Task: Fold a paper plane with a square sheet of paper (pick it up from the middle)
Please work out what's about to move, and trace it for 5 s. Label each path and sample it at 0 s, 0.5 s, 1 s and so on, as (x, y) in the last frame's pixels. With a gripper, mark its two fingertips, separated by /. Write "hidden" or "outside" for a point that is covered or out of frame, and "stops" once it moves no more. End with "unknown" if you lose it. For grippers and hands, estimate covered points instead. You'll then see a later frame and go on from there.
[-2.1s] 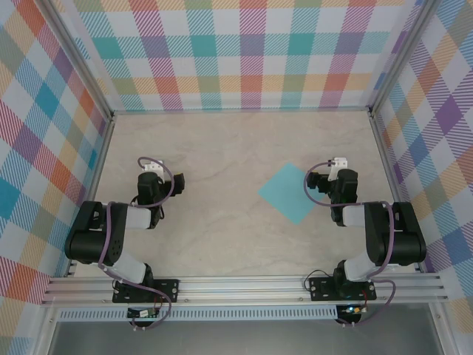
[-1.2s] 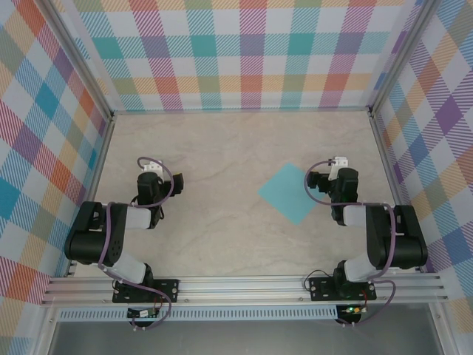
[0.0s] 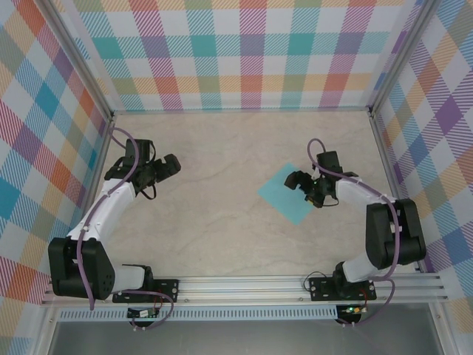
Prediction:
light blue paper sheet: (293, 192) (284, 200) (282, 202) (281, 203) stops
robot's left gripper: (150, 177)/(174, 165) (151, 178)/(174, 166) (154, 179)/(177, 167) (160, 182)/(181, 169) (164, 182)/(184, 169) (190, 194)/(210, 181) (209, 201)/(229, 189) stops
robot's right gripper: (287, 185)/(304, 198) (268, 201)/(287, 215) (260, 189)/(285, 197) (263, 201)/(287, 201) (266, 202)/(290, 201) (267, 202)/(290, 202) (270, 202)/(290, 202) (270, 201)/(291, 201) (266, 203)/(291, 203) (267, 206)/(291, 205) (271, 206)/(291, 205)

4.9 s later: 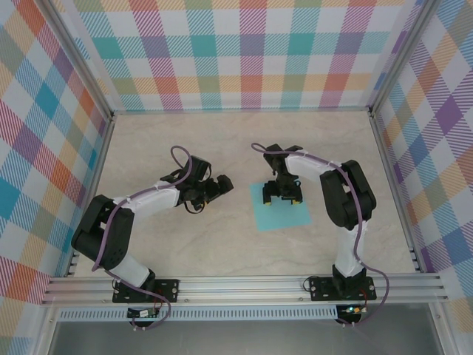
light blue paper sheet: (280, 204) (277, 207) (276, 208) (276, 208) (276, 208) (276, 208) (276, 208) (278, 208) (270, 207) (248, 205) (249, 209)
robot's right gripper: (271, 206)/(291, 205) (271, 206)/(290, 206) (267, 213)/(292, 213) (263, 214)/(289, 214) (264, 216)/(288, 216) (265, 214)/(287, 215) (263, 202)/(288, 204) (266, 204)/(288, 205) (263, 203)/(270, 205) (237, 192)/(243, 196) (249, 200)/(263, 204)

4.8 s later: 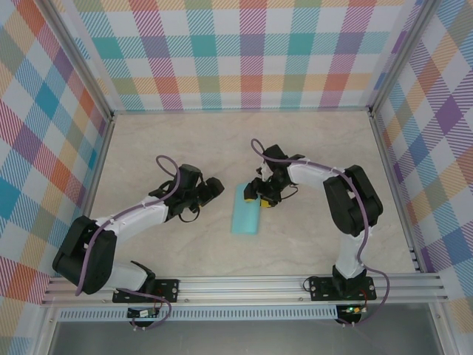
light blue paper sheet: (247, 209) (253, 209) (257, 210) stops
robot's left gripper: (206, 200)/(221, 189) (222, 200)/(230, 194) (238, 202)/(244, 199) (246, 202)/(249, 200) (251, 206)/(251, 206) (248, 209)/(248, 209) (248, 209)/(248, 209) (250, 205)/(250, 205) (248, 200)/(248, 200) stops
robot's right gripper: (246, 201)/(257, 205) (254, 201)/(268, 204) (260, 204)/(273, 208) (261, 203)/(274, 208) (261, 203)/(274, 208) (260, 203)/(274, 208) (262, 210)/(273, 215) (263, 212)/(274, 217) stops

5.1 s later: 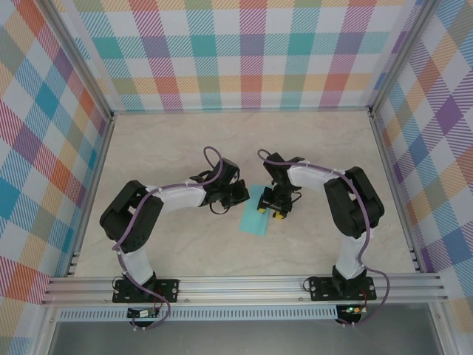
robot's left gripper: (247, 198)/(247, 198) (248, 200)/(248, 200) (249, 205)/(249, 205) (250, 206)/(250, 206) (249, 207)/(249, 207) stops
robot's right gripper: (263, 214)/(275, 219) (263, 214)/(275, 219) (263, 215)/(275, 219) (263, 215)/(275, 219) (263, 206)/(276, 211) (258, 193)/(259, 194) (257, 203)/(257, 203) (260, 209)/(260, 209) (278, 213)/(278, 213) (260, 201)/(260, 201) (273, 200)/(273, 200)

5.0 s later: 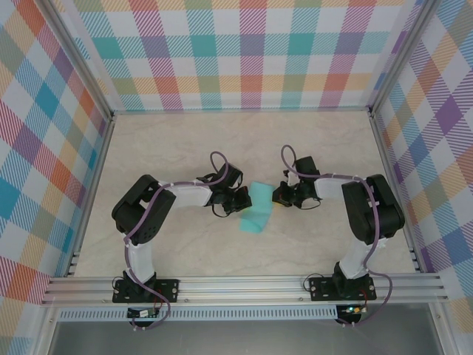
robot's right gripper: (273, 200)/(273, 200) (270, 192)/(270, 192) (267, 207)/(267, 207) (278, 199)/(278, 199) (265, 196)/(265, 196) (282, 189)/(282, 189) (272, 188)/(272, 188) (276, 189)/(276, 189) (273, 198)/(273, 198) (257, 219)/(257, 219) (260, 228)/(260, 228)

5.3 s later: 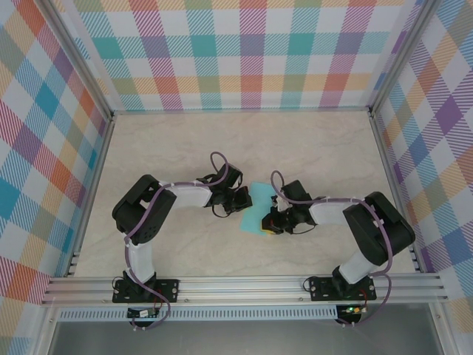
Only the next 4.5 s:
light blue paper sheet: (258, 209) (258, 209) (258, 209) (257, 209) (254, 209) (248, 206) (240, 200) stops
robot's left gripper: (249, 210)/(249, 210) (249, 210)/(249, 210) (249, 210)/(249, 210) (249, 209)/(249, 209) (244, 200)/(244, 200) (213, 194)/(220, 191) (216, 207)/(218, 206) (234, 214)/(234, 214) (238, 214)/(238, 214) (239, 219)/(239, 219)
robot's right gripper: (261, 230)/(261, 230) (261, 219)/(261, 219) (260, 230)/(260, 230) (271, 232)/(271, 232) (262, 219)/(262, 219) (246, 218)/(246, 218) (240, 208)/(240, 208) (244, 209)/(244, 209) stops

